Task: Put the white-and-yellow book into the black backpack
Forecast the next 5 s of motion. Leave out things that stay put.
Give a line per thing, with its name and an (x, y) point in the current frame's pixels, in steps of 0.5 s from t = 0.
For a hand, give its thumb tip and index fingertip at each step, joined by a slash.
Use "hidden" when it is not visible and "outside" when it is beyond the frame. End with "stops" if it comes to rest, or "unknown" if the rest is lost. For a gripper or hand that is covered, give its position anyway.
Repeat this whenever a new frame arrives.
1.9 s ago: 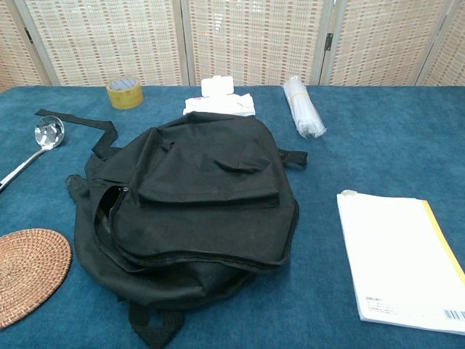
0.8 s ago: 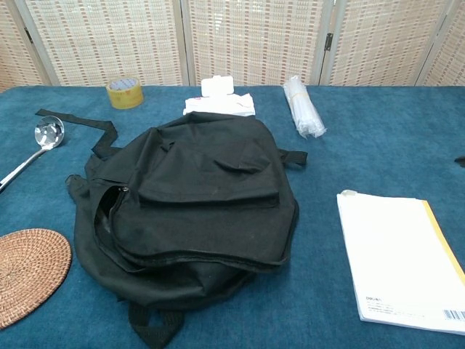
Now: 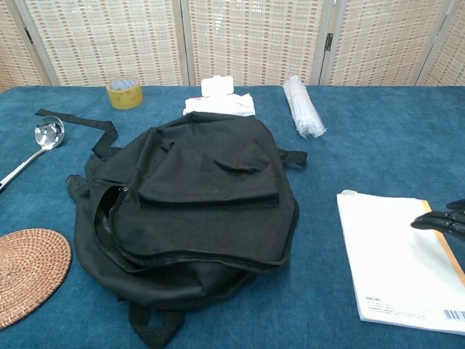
white-and-yellow book: (405, 260) (402, 258) (385, 247) (359, 235) (322, 220) (310, 218) (300, 214) (298, 208) (329, 181) (393, 72) (424, 14)
left robot hand: outside outside outside outside outside outside outside outside outside (55, 182)/(110, 119) (92, 233)/(159, 174)
right robot hand: (464, 284)/(411, 225) (464, 284)/(402, 228) (447, 272)/(389, 216) (416, 259)/(367, 208) (368, 236)/(334, 193) (342, 239)/(303, 201) (323, 231)/(304, 213) (322, 224)/(320, 215) (360, 190)/(363, 177) (445, 86)/(447, 70) outside

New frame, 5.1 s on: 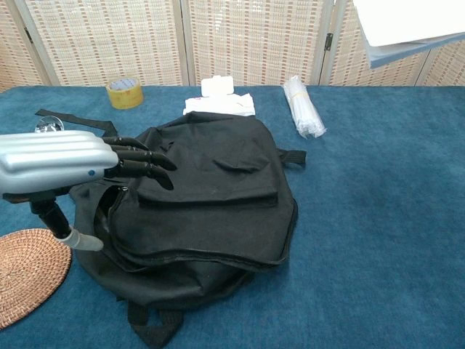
white-and-yellow book: (429, 6) (427, 23) (427, 31) (418, 19) (395, 23) (346, 108) (268, 197) (204, 218) (192, 208) (194, 187) (197, 179)
black backpack: (185, 210) (185, 210) (185, 210) (185, 209) (185, 203) (185, 194) (185, 192) stops
left robot hand: (101, 246)/(171, 188) (142, 261)/(200, 213) (171, 232)/(198, 208) (182, 179)/(191, 164) (193, 120)/(192, 105) (201, 93)/(197, 81) (203, 88)/(200, 77) (202, 86)/(198, 74) (198, 83)/(195, 72) (194, 83)/(191, 71) (193, 82)/(189, 70)
right robot hand: outside outside outside outside outside outside (344, 209)/(341, 183) (255, 229)/(252, 212) (229, 219)/(227, 207) (222, 202)/(223, 191) (220, 198)/(210, 176)

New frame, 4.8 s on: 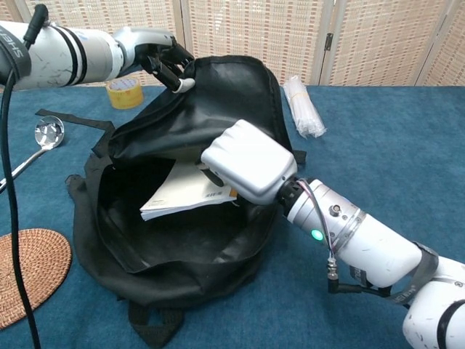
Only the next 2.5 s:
white-and-yellow book: (195, 179) (200, 179) (206, 188) (206, 192) hidden hidden
black backpack: (185, 190) (185, 189) (185, 190) (185, 205) (185, 209) (185, 209)
left robot hand: (193, 82)/(190, 71) (192, 82)/(188, 70) (191, 82)/(188, 70) (186, 89)/(192, 73) (102, 90)/(115, 61) (40, 89)/(56, 51)
right robot hand: (219, 197)/(221, 185) (221, 198)/(194, 163) (244, 203)/(193, 143) (334, 201)/(270, 126) (418, 171)/(378, 98) (464, 149)/(445, 79)

